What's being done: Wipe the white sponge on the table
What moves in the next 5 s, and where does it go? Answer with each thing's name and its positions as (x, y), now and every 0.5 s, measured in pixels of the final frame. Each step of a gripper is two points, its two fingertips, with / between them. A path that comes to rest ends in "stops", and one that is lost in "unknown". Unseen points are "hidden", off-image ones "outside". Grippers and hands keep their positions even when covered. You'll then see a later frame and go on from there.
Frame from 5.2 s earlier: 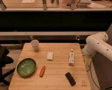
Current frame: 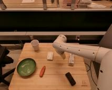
robot's right gripper: (64, 59)/(56, 51) (62, 59)/(54, 52) (60, 59)/(52, 52) (60, 59)/(52, 53) (59, 59)/(51, 53) (59, 59)/(50, 53) stops

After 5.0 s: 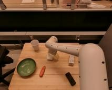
robot's right gripper: (58, 59)/(50, 54) (59, 59)/(50, 54) (58, 59)/(50, 54) (59, 59)/(50, 54) (59, 58)/(51, 54) (59, 58)/(52, 54) (59, 58)/(52, 54) (59, 60)/(53, 56) (58, 58)/(55, 56) (58, 59)/(57, 58) (57, 58)/(56, 58)

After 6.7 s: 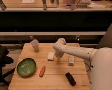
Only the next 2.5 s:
robot's right gripper: (59, 59)/(58, 58) (58, 57)/(52, 56) (58, 56)/(49, 54) (58, 57)/(48, 56) (58, 58)/(49, 57) (55, 58)/(52, 57)

